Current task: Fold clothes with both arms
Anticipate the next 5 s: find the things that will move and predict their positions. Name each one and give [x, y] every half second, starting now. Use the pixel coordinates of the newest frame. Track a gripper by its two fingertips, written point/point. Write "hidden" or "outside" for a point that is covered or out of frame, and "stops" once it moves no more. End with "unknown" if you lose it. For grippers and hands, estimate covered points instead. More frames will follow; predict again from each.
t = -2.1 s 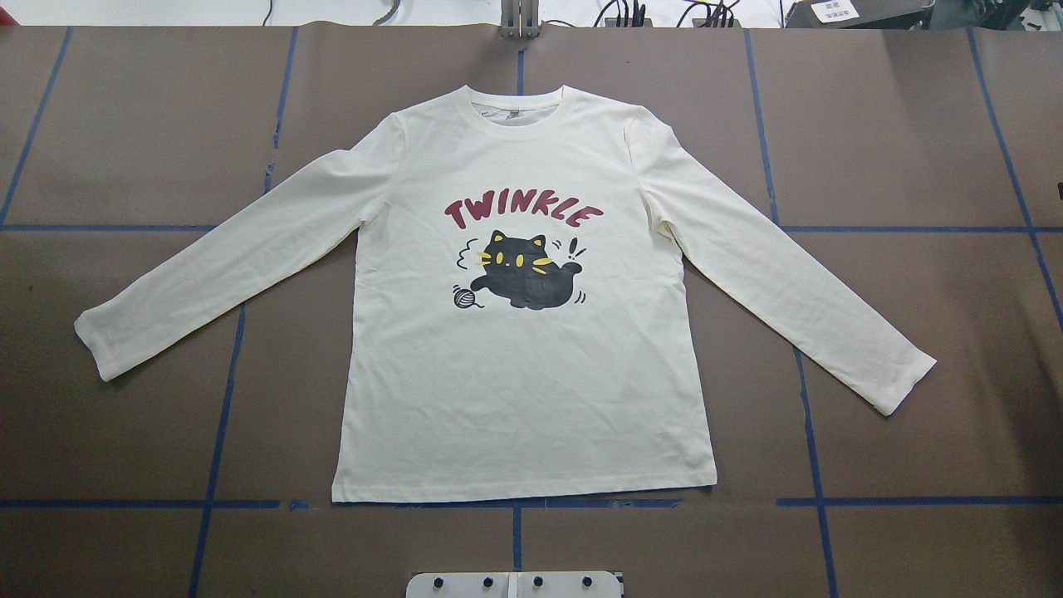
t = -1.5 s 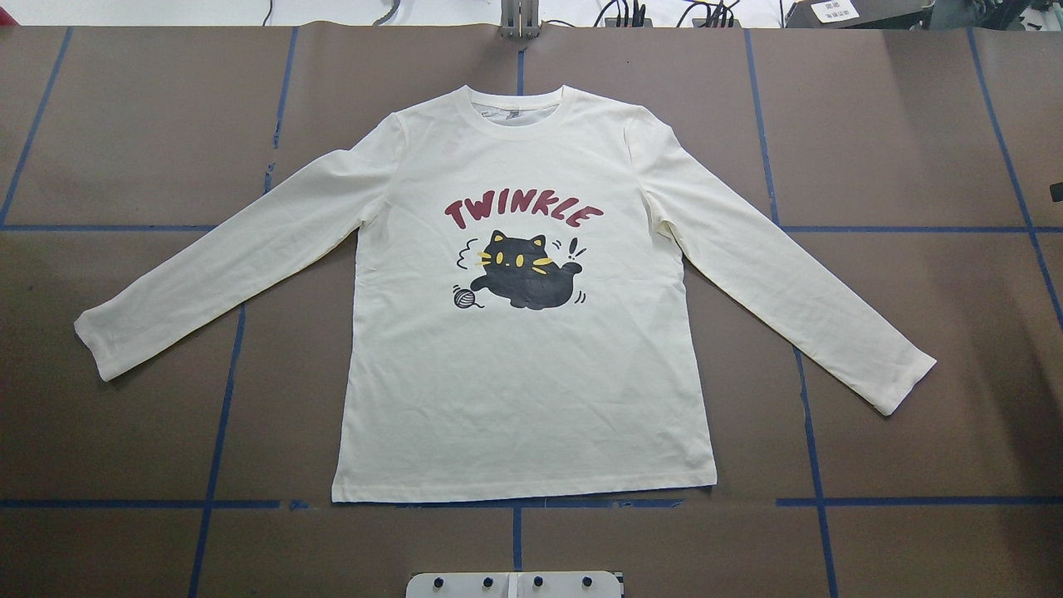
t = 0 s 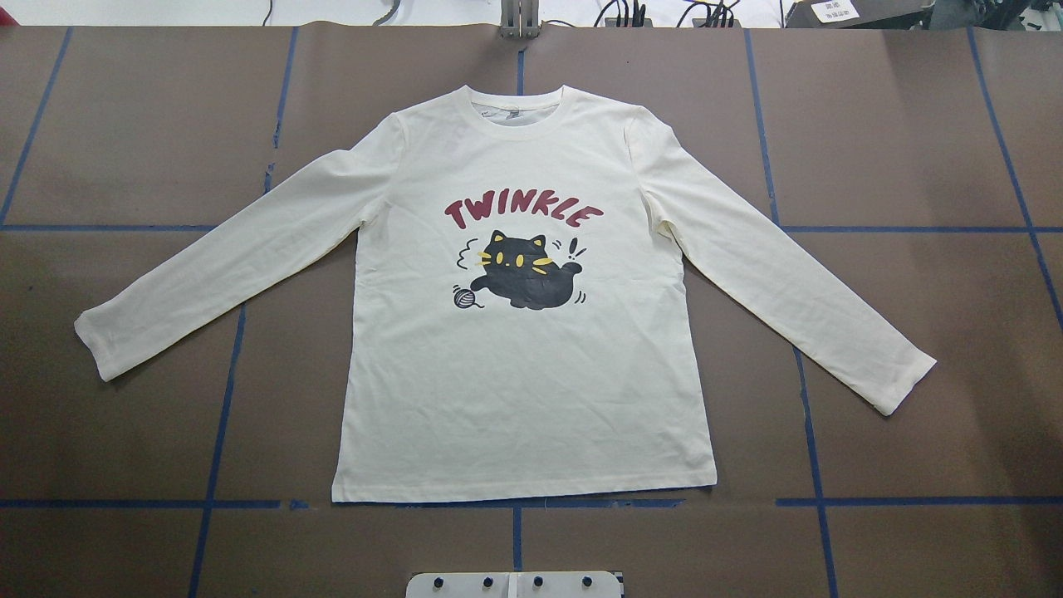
white long-sleeve shirt: [515, 299] [515, 299] [515, 299] [515, 299] [514, 299] [513, 299] [512, 299] [505, 297] [487, 296] stops
robot's right gripper: outside [1026, 320]/outside [924, 340]/[981, 338] [906, 351]/[965, 357] [895, 347]/[949, 359] [902, 353]/[932, 361] [905, 356]/[906, 356] [805, 250]/[807, 251] [567, 142]/[568, 143] [396, 216]/[397, 216] [346, 272]/[347, 272]

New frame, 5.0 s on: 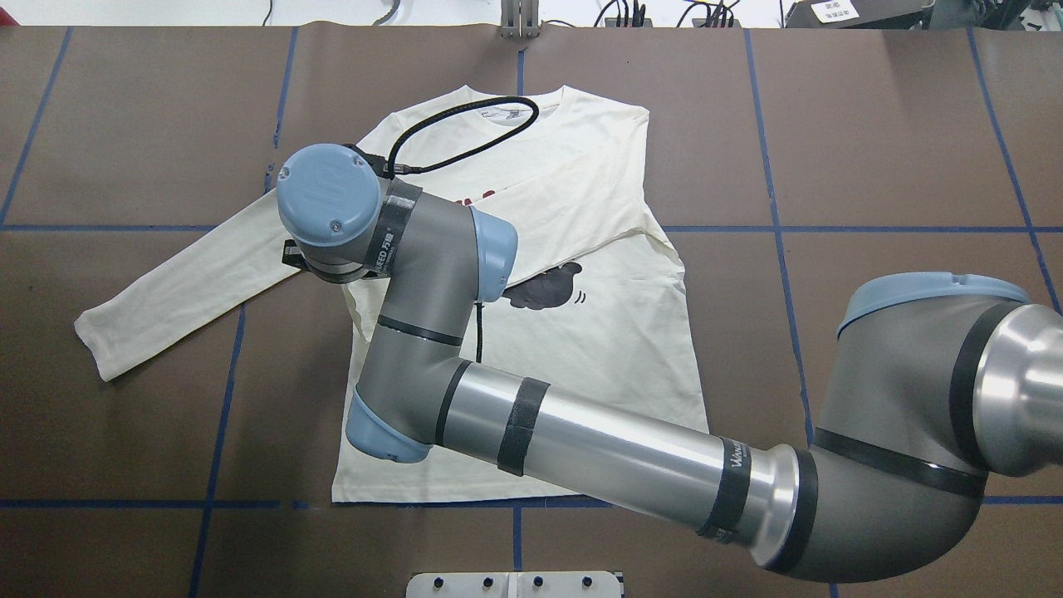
white long-sleeve shirt: [482, 297] [482, 297] [482, 297] [482, 297] [482, 297] [482, 297] [485, 297] [497, 296] [509, 297] [514, 300] [520, 303]
robot's left gripper: outside outside outside/[47, 256] [41, 309]/[96, 309] [62, 327]/[109, 329] [77, 326]/[104, 327] [113, 312]/[114, 312] [244, 236]/[246, 236] [536, 199]/[537, 199] [636, 226]/[637, 225] [671, 252]/[672, 251]
robot's right gripper: [346, 272]/[347, 272] [320, 253]/[348, 259] [334, 201]/[368, 213] [539, 161]/[578, 182] [693, 152]/[732, 171] [707, 152]/[747, 171] [725, 146]/[767, 167] [828, 152]/[889, 174] [897, 160]/[958, 177] [909, 161]/[971, 178] [913, 164]/[975, 182]

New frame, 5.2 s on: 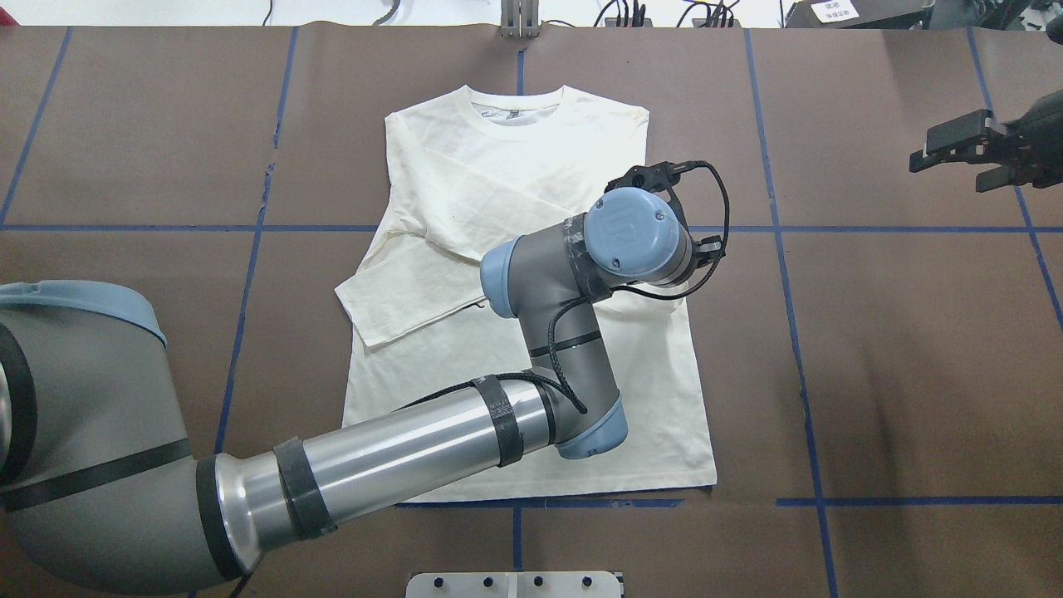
robot's left gripper: [680, 264]/[681, 264] [685, 278]/[689, 276] [601, 232]/[641, 217] [442, 228]/[483, 218] [391, 245]/[429, 237] [387, 248]/[427, 239] [386, 250]/[427, 241] [388, 268]/[430, 256] [352, 386]/[393, 372] [314, 468]/[353, 453] [313, 495]/[348, 482]
robot's right gripper: [914, 165]/[976, 183] [913, 165]/[975, 184] [857, 189]/[919, 210] [724, 306]/[785, 333] [674, 420]/[729, 446] [680, 464]/[727, 485] [688, 468]/[727, 485] [704, 475]/[710, 478] [699, 480]/[701, 481] stops

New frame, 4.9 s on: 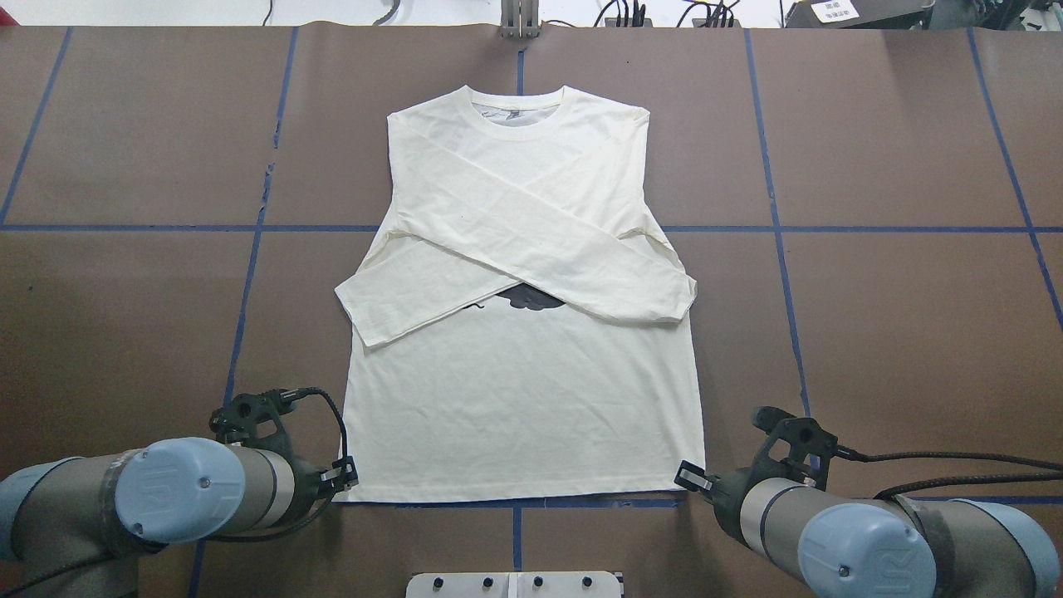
white long-sleeve shirt: [522, 304] [522, 304] [522, 304] [522, 304] [522, 304] [522, 304] [522, 304] [522, 304] [521, 306] [522, 305] [525, 275]
robot's left gripper: [311, 493]/[348, 479] [319, 494]/[345, 485] [333, 490]/[334, 490] [332, 491]/[335, 490] [321, 501]/[349, 491] [329, 501]/[353, 493] [328, 501]/[347, 494] [337, 498]/[342, 496] [330, 498]/[331, 497] [325, 510]/[326, 509] [350, 303]/[351, 303]
robot's right gripper: [697, 479]/[699, 480] [698, 478]/[700, 479] [699, 478]/[700, 479] [698, 478]/[699, 479] [698, 478]/[700, 478] [698, 478]/[700, 479] [698, 477]/[700, 478] [698, 477]/[700, 478] [699, 484]/[701, 484] [721, 504]/[723, 505] [706, 336]/[708, 337]

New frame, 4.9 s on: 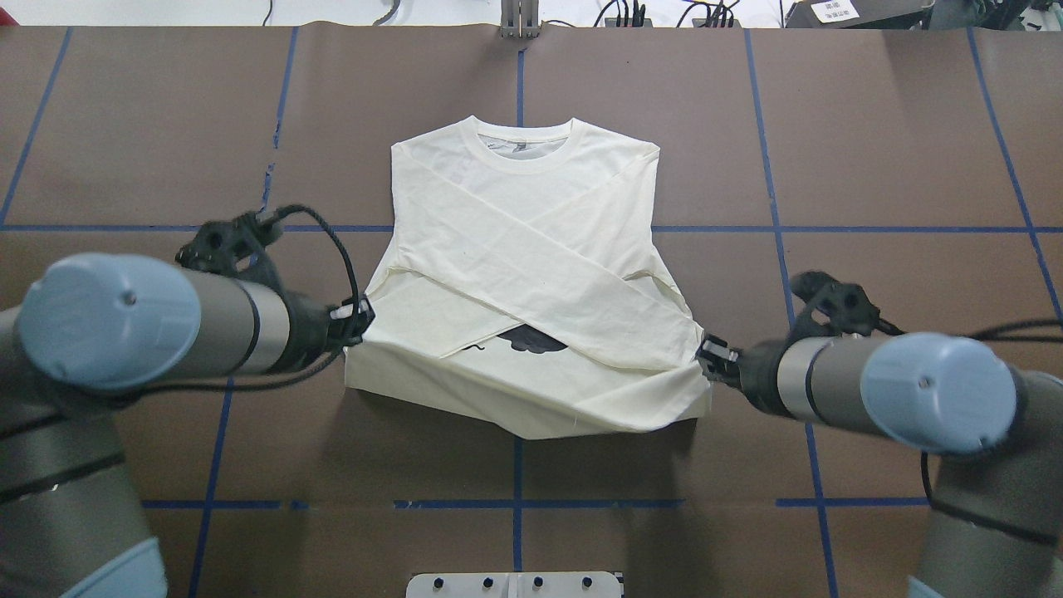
white long-sleeve shirt: [527, 284] [520, 247] [517, 231] [513, 226] [512, 225] [510, 224] [510, 224] [510, 224] [510, 224] [538, 254] [590, 326]
robot's left gripper: [352, 351]/[353, 350] [341, 214]/[342, 214] [340, 181]/[341, 180] [334, 180]/[335, 179] [330, 182]/[340, 178] [331, 174]/[351, 165] [329, 166]/[350, 158] [324, 159]/[345, 151] [322, 157]/[343, 150] [321, 160]/[343, 152] [342, 163]/[362, 156]
robot's right gripper: [709, 379]/[711, 380] [692, 219]/[693, 220] [670, 165]/[672, 166] [661, 153]/[663, 154] [651, 151]/[671, 158] [666, 184]/[697, 196] [679, 243]/[710, 261] [667, 275]/[698, 294] [670, 299]/[677, 303] [680, 318]/[682, 319] [724, 449]/[727, 450]

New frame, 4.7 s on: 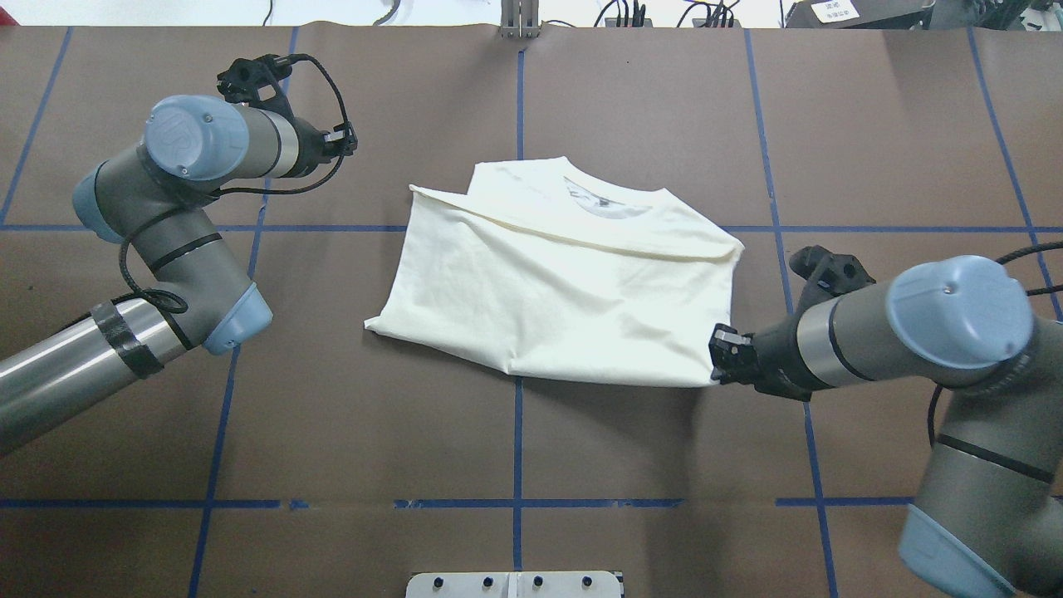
white long-sleeve shirt: [560, 277] [611, 364] [618, 405] [618, 405] [618, 405] [618, 405] [618, 405] [598, 389] [561, 349] [529, 301] [512, 265]
robot's left gripper: [328, 158]/[349, 150] [360, 173]/[380, 164] [397, 240]/[420, 224] [405, 346]/[436, 326] [419, 372]/[450, 354] [417, 376]/[449, 358] [415, 374]/[445, 357] [421, 346]/[427, 342] [397, 214]/[400, 213] [438, 87]/[442, 86] [424, 121]/[457, 102]
robot's right gripper: [712, 369]/[715, 371] [718, 526]/[721, 527] [691, 548]/[726, 562] [701, 406]/[763, 444] [721, 329]/[778, 372] [722, 323]/[779, 367] [722, 323]/[779, 367] [717, 322]/[774, 366] [683, 309]/[739, 352] [656, 304]/[711, 346] [578, 313]/[634, 350]

